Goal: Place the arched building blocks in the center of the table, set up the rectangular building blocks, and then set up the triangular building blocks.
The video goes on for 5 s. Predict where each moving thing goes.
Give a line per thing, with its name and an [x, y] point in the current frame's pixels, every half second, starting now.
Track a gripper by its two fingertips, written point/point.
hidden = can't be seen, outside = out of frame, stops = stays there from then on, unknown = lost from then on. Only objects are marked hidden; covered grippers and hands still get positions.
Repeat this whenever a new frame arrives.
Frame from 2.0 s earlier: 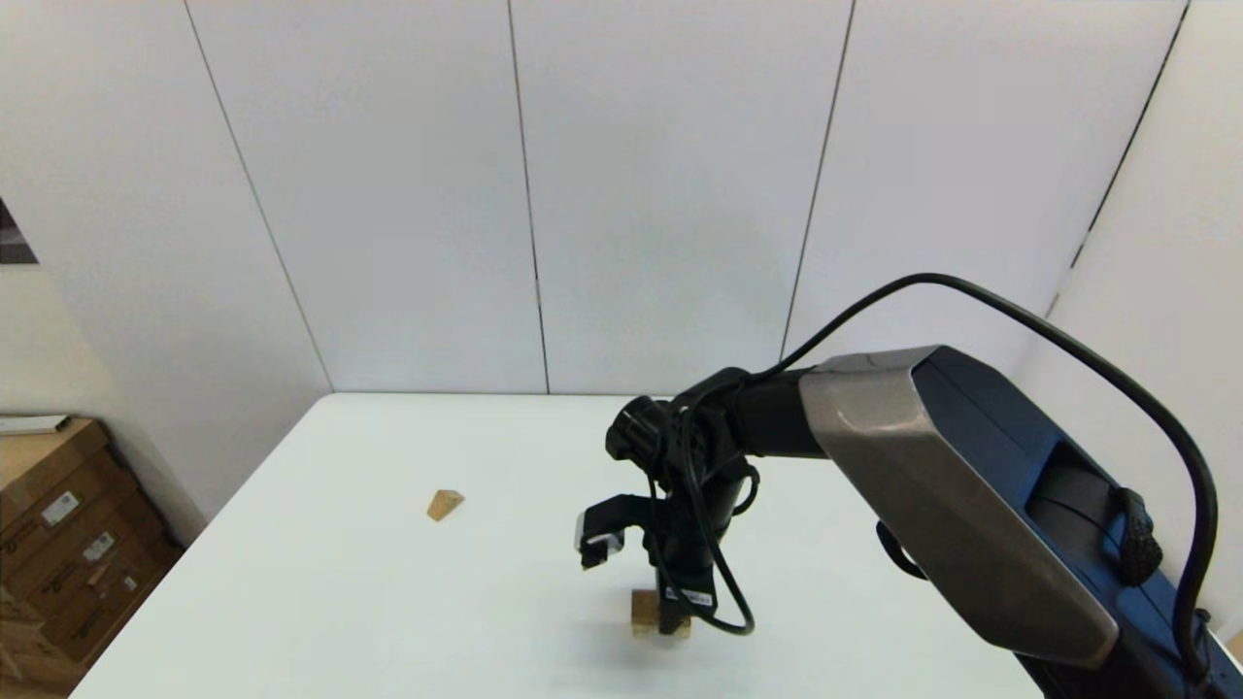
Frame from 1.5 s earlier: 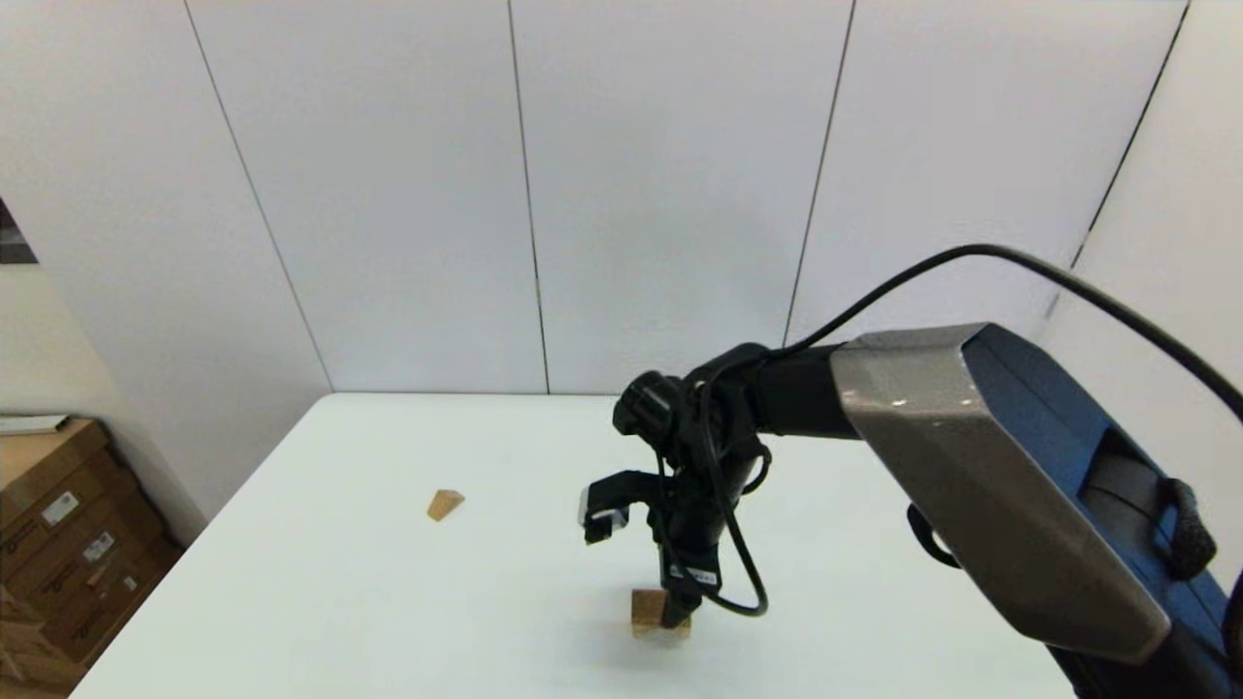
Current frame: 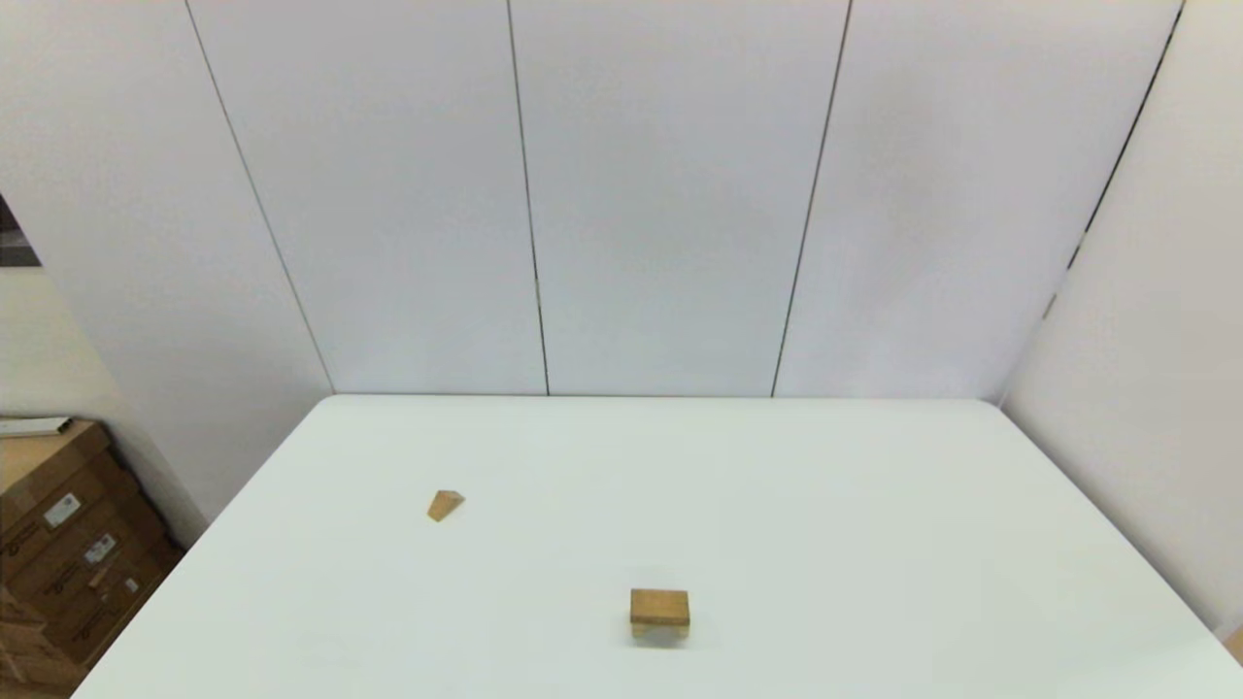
robot's left gripper: outside outside outside outside outside outside outside outside outside/[102, 586] [181, 389]/[281, 407] [268, 410]/[323, 451]

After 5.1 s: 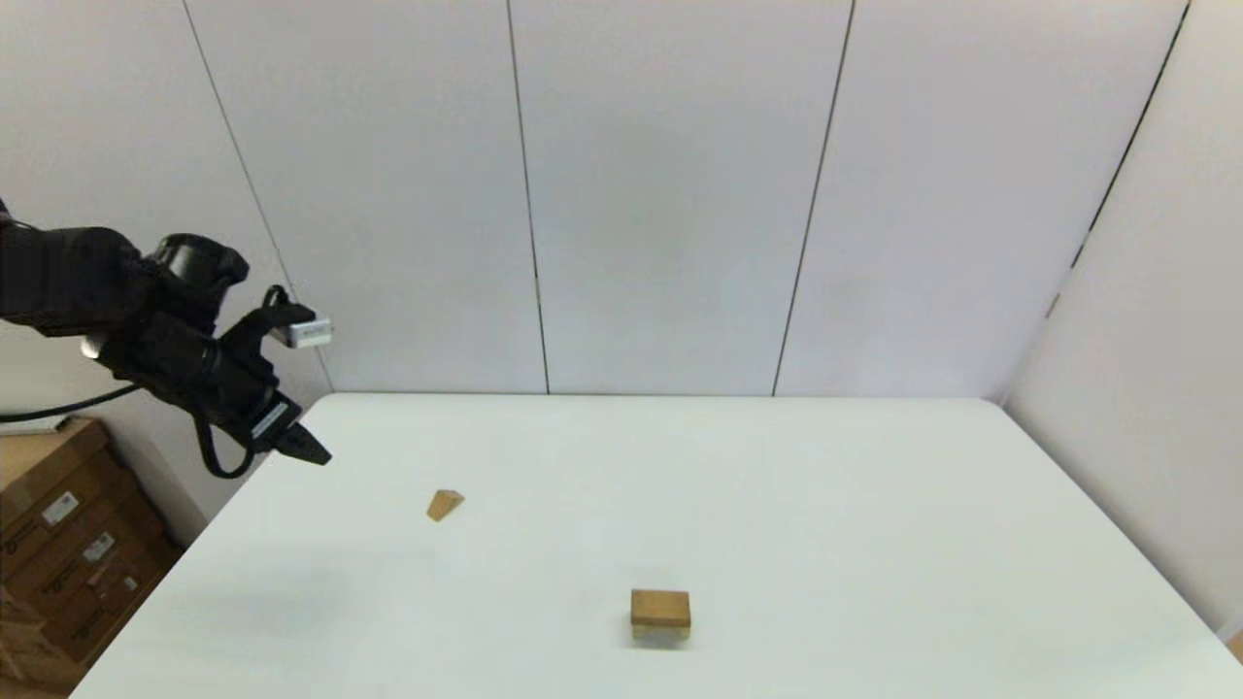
robot's left gripper: [275, 422]/[327, 461] [353, 468]/[387, 510] [379, 484]/[409, 529] [405, 497]/[438, 540] [423, 496]/[459, 537] stops

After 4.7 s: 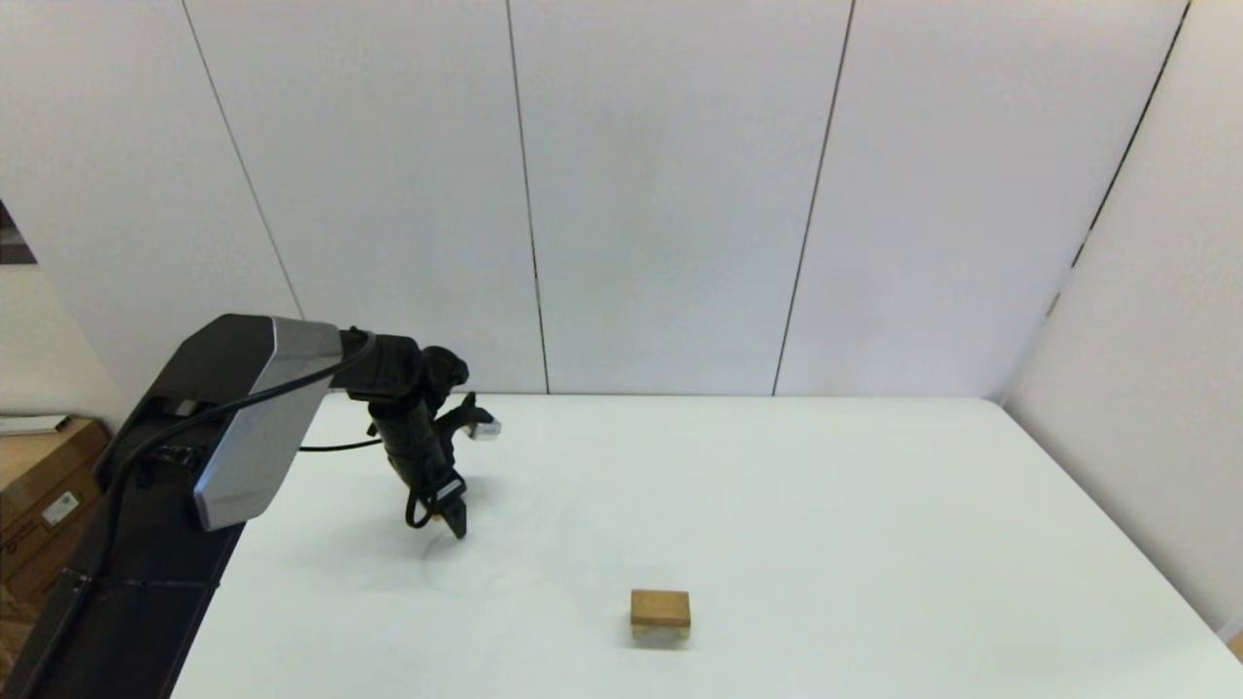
triangular wooden block: [445, 505] [445, 505] [445, 505] [459, 508] [469, 505] [478, 501] stops
robot's left gripper: [424, 491]/[460, 534] [427, 493]/[462, 536] [425, 496]/[461, 539] [437, 508]/[454, 528] [447, 521]/[447, 522] [447, 507]/[448, 508] [446, 502]/[448, 505] [444, 488]/[468, 514] [449, 491]/[490, 520] [449, 496]/[499, 522] [458, 488]/[514, 508]

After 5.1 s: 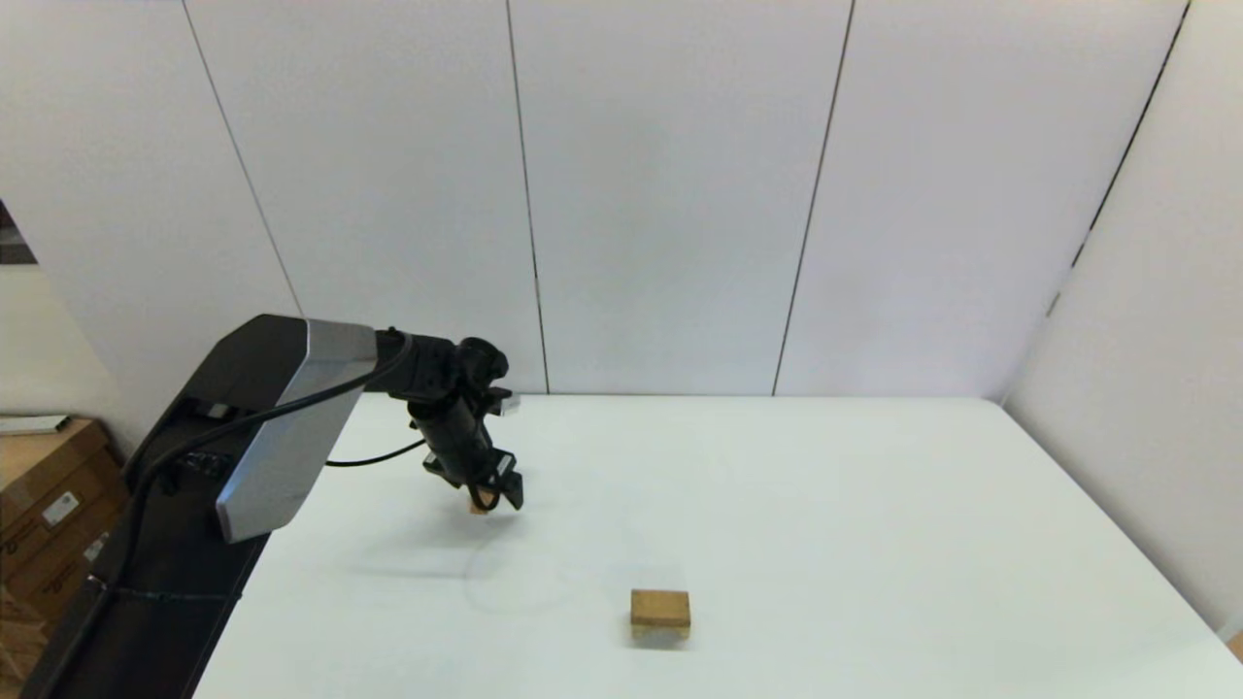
robot's left gripper: [458, 487]/[514, 507] [451, 483]/[509, 503] [451, 485]/[510, 504] [451, 488]/[511, 505] [452, 490]/[512, 507] [452, 492]/[512, 508] [451, 493]/[511, 509] [451, 493]/[511, 509] [452, 493]/[512, 509] [466, 498]/[497, 507] [476, 500]/[488, 503]

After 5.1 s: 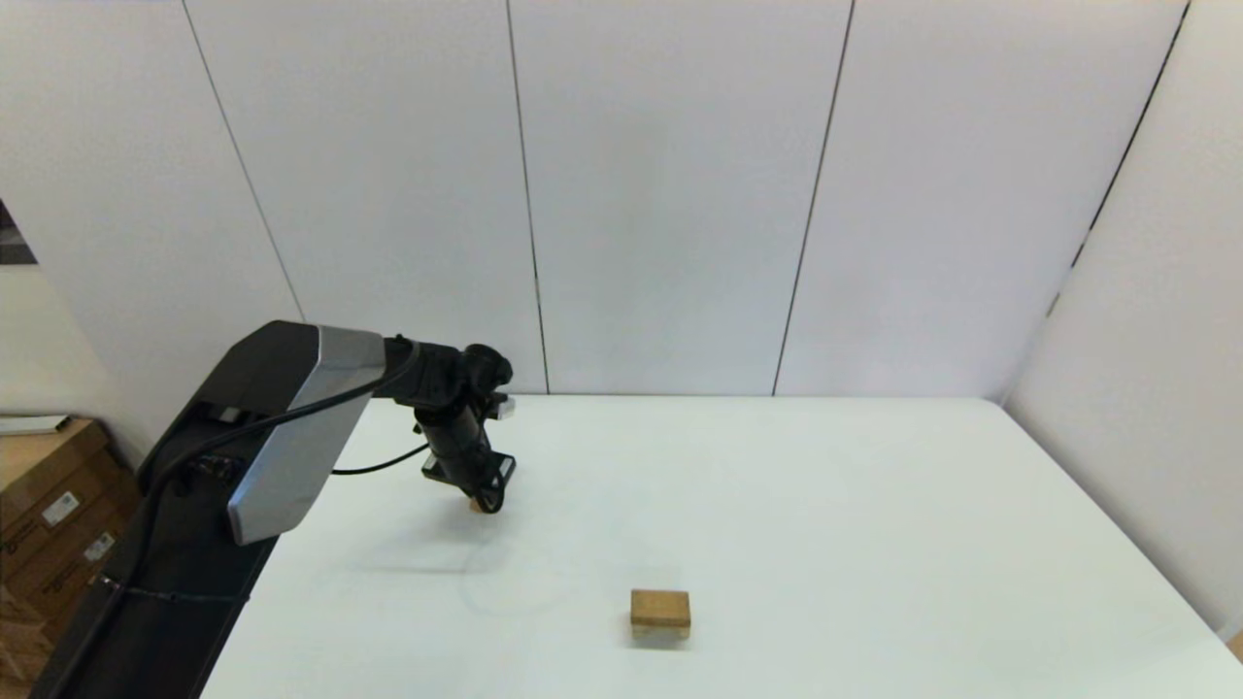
triangular wooden block: [482, 499] [490, 465] [519, 491] [602, 544] [650, 576] [657, 590] [660, 590] [653, 591] [656, 596] stops
robot's left gripper: [476, 498]/[488, 501] [477, 462]/[488, 467] [506, 489]/[512, 501] [588, 537]/[590, 555] [643, 566]/[648, 584] [644, 580]/[648, 597] [649, 579]/[653, 596] [641, 580]/[644, 597] [645, 586]/[648, 603] stops

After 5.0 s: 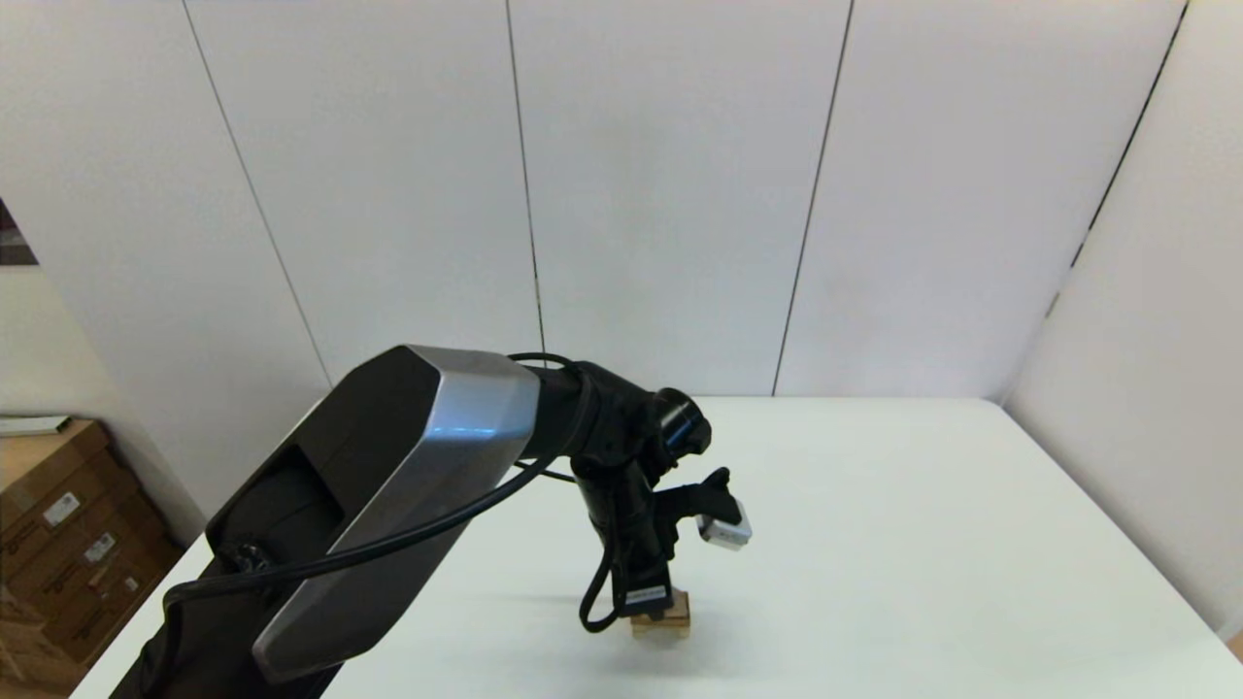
robot's left gripper: [651, 593]/[654, 611] [650, 593]/[653, 610] [650, 594]/[653, 611] [650, 592]/[652, 609] [649, 591]/[651, 609] [649, 592]/[651, 609] [649, 591]/[651, 609] [649, 591]/[651, 608] [648, 575]/[653, 626] [624, 503]/[635, 571] [423, 296]/[473, 366]

